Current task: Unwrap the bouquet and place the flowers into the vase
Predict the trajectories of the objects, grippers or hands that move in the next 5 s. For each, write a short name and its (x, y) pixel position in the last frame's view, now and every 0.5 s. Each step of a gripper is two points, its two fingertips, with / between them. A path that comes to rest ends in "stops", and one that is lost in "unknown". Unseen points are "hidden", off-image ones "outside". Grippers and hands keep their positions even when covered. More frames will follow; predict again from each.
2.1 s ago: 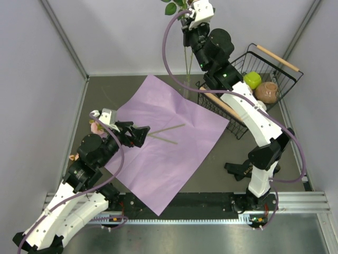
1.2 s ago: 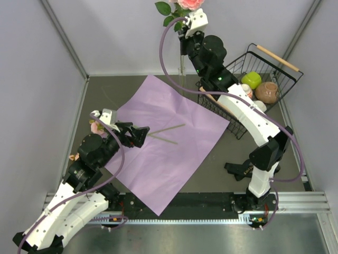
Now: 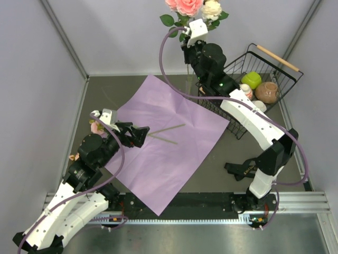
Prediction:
pink rose stem with cream bud: (183, 22) (180, 26) (176, 31) (177, 35) (180, 34) (187, 34) (190, 34) (182, 36) (174, 38) (171, 39) (171, 39)
robot's left gripper: (133, 123)/(148, 127) (133, 124)/(148, 128) (132, 124)/(148, 128) (132, 124)/(148, 128) (132, 124)/(148, 128) (132, 124)/(148, 128) (132, 124)/(148, 128) (133, 125)/(148, 129) (135, 126)/(151, 129) (125, 127)/(134, 117) (134, 133)/(137, 123)
robot's right gripper: (185, 41)/(185, 41) (183, 45)/(183, 45) (182, 53)/(182, 53) (182, 57)/(182, 57) (181, 59)/(184, 58) (178, 61)/(189, 57) (177, 64)/(193, 58) (179, 73)/(198, 67) (187, 77)/(207, 70) (196, 106)/(215, 101) (199, 123)/(216, 118)

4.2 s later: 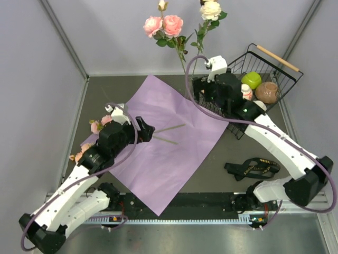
pink rose stem with yellowish bud: (119, 130) (119, 129) (119, 129) (125, 126) (138, 118) (152, 112) (159, 115) (160, 114) (174, 98) (201, 67) (228, 37)
robot's left gripper: (137, 129)/(153, 127) (130, 131)/(136, 120) (133, 132)/(136, 124) (135, 129)/(135, 129) (142, 105)/(142, 105) (162, 137)/(162, 137) (168, 140)/(168, 140) (169, 139)/(169, 139) (163, 133)/(167, 141) (157, 130)/(164, 139) (151, 132)/(159, 141)
robot's right gripper: (194, 88)/(214, 82) (196, 118)/(214, 113) (201, 124)/(218, 119) (202, 125)/(219, 120) (184, 123)/(197, 119) (162, 123)/(164, 122) (162, 123)/(162, 122) (162, 121)/(162, 121) (170, 120)/(170, 120) (222, 75)/(222, 75) (233, 38)/(233, 38)

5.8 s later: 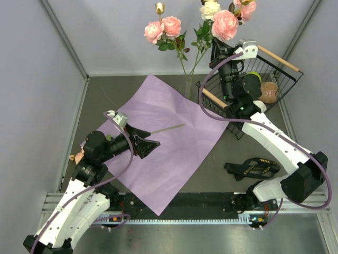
pink rose stem with yellowish bud: (220, 33) (215, 36) (211, 37) (208, 38) (206, 40) (203, 42) (201, 44) (198, 47) (197, 49) (196, 52) (196, 53)
robot's right gripper: (215, 37)/(215, 37) (211, 39)/(211, 39) (207, 42)/(207, 42) (204, 45)/(204, 45) (202, 48)/(202, 48) (199, 48)/(199, 48) (196, 52)/(196, 52) (195, 55)/(195, 55) (193, 57)/(193, 57) (192, 59)/(193, 59) (189, 62)/(195, 61)

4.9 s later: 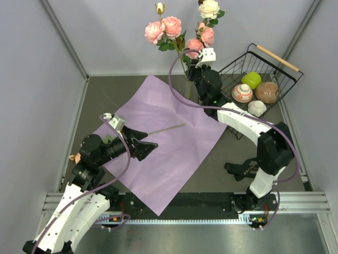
peach rose stem: (112, 145) (112, 145) (112, 145) (112, 145) (112, 145) (112, 144) (111, 143) (111, 143) (112, 142) (110, 128) (116, 104)
robot's left gripper: (148, 134)/(157, 143) (147, 134)/(157, 144) (138, 133)/(151, 133) (127, 142)/(132, 130) (129, 146)/(129, 132) (128, 135)/(128, 134) (126, 126)/(127, 121) (125, 139)/(124, 131) (124, 138)/(123, 131) (127, 125)/(127, 125) (138, 110)/(138, 110)
robot's right gripper: (189, 61)/(195, 61) (188, 64)/(201, 63) (199, 87)/(219, 86) (194, 138)/(210, 132) (195, 138)/(210, 132) (193, 139)/(209, 133) (188, 131)/(204, 124) (188, 133)/(204, 126) (189, 132)/(205, 126) (189, 132)/(205, 126) (184, 129)/(199, 121)

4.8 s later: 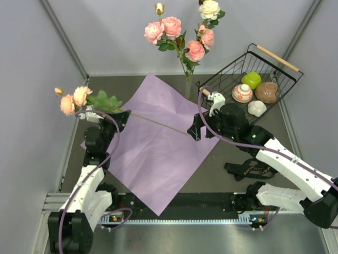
peach rose stem: (105, 107) (137, 101) (154, 103) (154, 102) (169, 87) (184, 72) (195, 62) (197, 64) (201, 70) (202, 74) (202, 77)
robot's left gripper: (129, 110)/(129, 110) (162, 126)/(162, 126) (171, 132)/(171, 132) (171, 132)/(171, 132) (171, 131)/(171, 132) (161, 121)/(164, 135) (175, 131)/(175, 142) (184, 141)/(184, 141) (182, 144)/(182, 144) (181, 147)/(181, 147) (180, 149)/(180, 149)
robot's right gripper: (188, 130)/(204, 124) (172, 132)/(182, 123) (172, 135)/(174, 130) (169, 141)/(169, 139) (167, 140)/(167, 140) (181, 120)/(181, 120) (181, 111)/(181, 111) (180, 114)/(180, 114) (185, 118)/(188, 111) (186, 117)/(186, 111) (185, 111)/(185, 110)

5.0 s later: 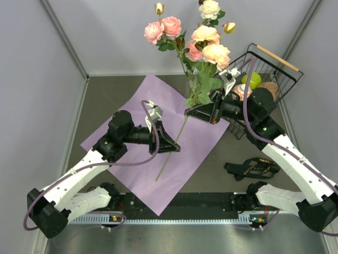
peach rose stem: (202, 78) (229, 59) (244, 33) (237, 25) (230, 23) (226, 23) (219, 23) (210, 22) (202, 23) (198, 26) (194, 31)
robot's left gripper: (180, 149)/(180, 149) (161, 124)/(170, 134) (150, 121)/(161, 129) (149, 123)/(160, 131) stops
robot's right gripper: (185, 111)/(185, 111) (208, 88)/(208, 88) (217, 55)/(217, 55) (220, 39)/(220, 39) (214, 38)/(214, 38) (210, 40)/(210, 40) (206, 39)/(206, 39) (201, 39)/(201, 39) (197, 37)/(197, 37) (193, 44)/(193, 44) (191, 53)/(191, 53)

